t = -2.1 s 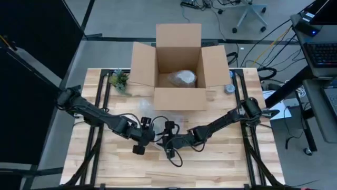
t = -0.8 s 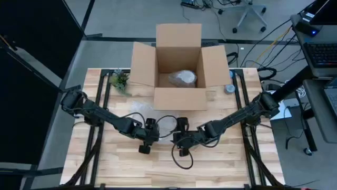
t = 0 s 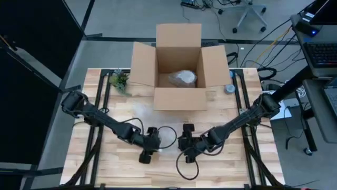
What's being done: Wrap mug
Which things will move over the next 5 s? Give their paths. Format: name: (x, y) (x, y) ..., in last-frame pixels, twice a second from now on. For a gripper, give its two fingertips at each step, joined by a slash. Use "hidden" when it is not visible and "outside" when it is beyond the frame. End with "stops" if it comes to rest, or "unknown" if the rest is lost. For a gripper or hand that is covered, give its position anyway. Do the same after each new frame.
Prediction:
white mug: (167, 138) (177, 145) (181, 144) (181, 144) (181, 143) (180, 142) (179, 141) (177, 142) stops
bubble wrap sheet: (160, 129) (170, 136) stops
left gripper: (161, 140)/(160, 142) (173, 146)/(172, 149) (177, 145)/(176, 147) (177, 145)/(176, 148) (178, 145)/(177, 147) (179, 143)/(178, 147) (177, 139)/(175, 147) (173, 132)/(171, 144) (174, 130)/(174, 140) (172, 131)/(172, 142) (172, 132)/(172, 142)
right gripper: (178, 138)/(178, 148) (186, 140)/(186, 150) (193, 142)/(191, 153) (186, 148)/(185, 159) (181, 147)/(180, 158) (176, 147)/(175, 157) (175, 147)/(173, 156) (175, 147)/(174, 156) (174, 147)/(174, 156) (173, 146)/(173, 155) (181, 139)/(180, 150)

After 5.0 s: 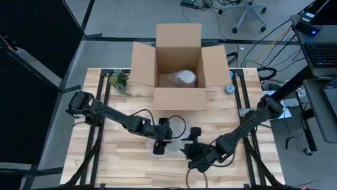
left gripper: (172, 132)/(172, 142) (172, 132)/(172, 142) (173, 132)/(172, 142) (172, 130)/(171, 139) (174, 132)/(173, 141) (175, 135)/(174, 142) (176, 135)/(175, 142) (176, 135)/(175, 142) (176, 136)/(175, 142) stops
right gripper: (181, 139)/(180, 150) (174, 141)/(173, 152) (174, 144)/(173, 151) (173, 146)/(173, 149) (177, 144)/(177, 151) (179, 143)/(179, 152) (176, 144)/(175, 152) (173, 145)/(172, 151) (173, 146)/(172, 150) (173, 146)/(172, 150) (175, 145)/(175, 149)

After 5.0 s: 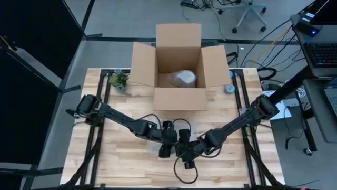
left gripper: (177, 138)/(176, 141) (177, 137)/(176, 142) (177, 134)/(176, 142) (170, 138)/(167, 148) (172, 145)/(169, 155) (173, 146)/(171, 154) (173, 145)/(171, 152) stops
right gripper: (175, 145)/(175, 149) (173, 146)/(173, 150) (173, 146)/(173, 150) (174, 146)/(173, 150) (174, 146)/(173, 150) (176, 146)/(176, 150) (178, 145)/(178, 150) (182, 143)/(182, 149) (186, 138)/(186, 148) (195, 133)/(193, 142) (192, 130)/(192, 139)

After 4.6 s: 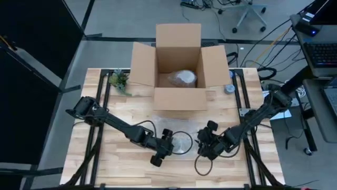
white mug: (179, 145) (178, 145) (178, 145) (178, 145) (177, 146) (177, 146) (177, 148) (176, 152) stops
left gripper: (173, 146)/(172, 149) (173, 146)/(172, 150) (172, 146)/(171, 150) (172, 147)/(171, 150) (172, 147)/(171, 150) (172, 147)/(171, 150) (171, 149)/(170, 153) (169, 153)/(168, 157) stops
right gripper: (197, 132)/(195, 140) (191, 130)/(191, 138) (185, 127)/(188, 136) (183, 129)/(186, 137) (181, 130)/(185, 138) (181, 128)/(184, 137) (180, 125)/(181, 135) (177, 126)/(177, 134) (179, 127)/(179, 134) (188, 122)/(190, 128) (183, 128)/(186, 135)

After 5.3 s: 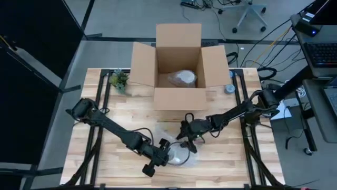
white mug: (176, 154) (176, 154) (176, 154) (176, 154) (179, 151) (181, 150) (182, 152) stops
bubble wrap sheet: (176, 145) (177, 145) (177, 144) (178, 144) (180, 142) stops
left gripper: (168, 155)/(167, 158) (168, 155)/(167, 158) (168, 155)/(167, 158) (168, 155)/(167, 158) (172, 151)/(171, 155) (175, 150)/(173, 154) (175, 153)/(174, 156) (176, 154)/(174, 158) stops
right gripper: (176, 138)/(181, 144) (180, 132)/(183, 138) (183, 126)/(186, 131) (186, 119)/(188, 125) (187, 118)/(189, 122) (189, 117)/(190, 120) (191, 116)/(192, 120) (189, 116)/(190, 121) (186, 115)/(187, 120) (186, 115)/(187, 119) (189, 116)/(190, 120)

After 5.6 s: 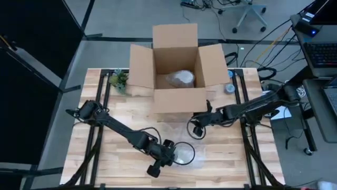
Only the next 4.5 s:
right gripper: (192, 118)/(193, 122) (187, 118)/(188, 125) (183, 120)/(183, 126) (182, 118)/(183, 123) (185, 115)/(185, 119) (183, 120)/(184, 123) (179, 137)/(180, 138) (177, 140)/(179, 142) (175, 143)/(177, 145) (174, 146)/(176, 148)

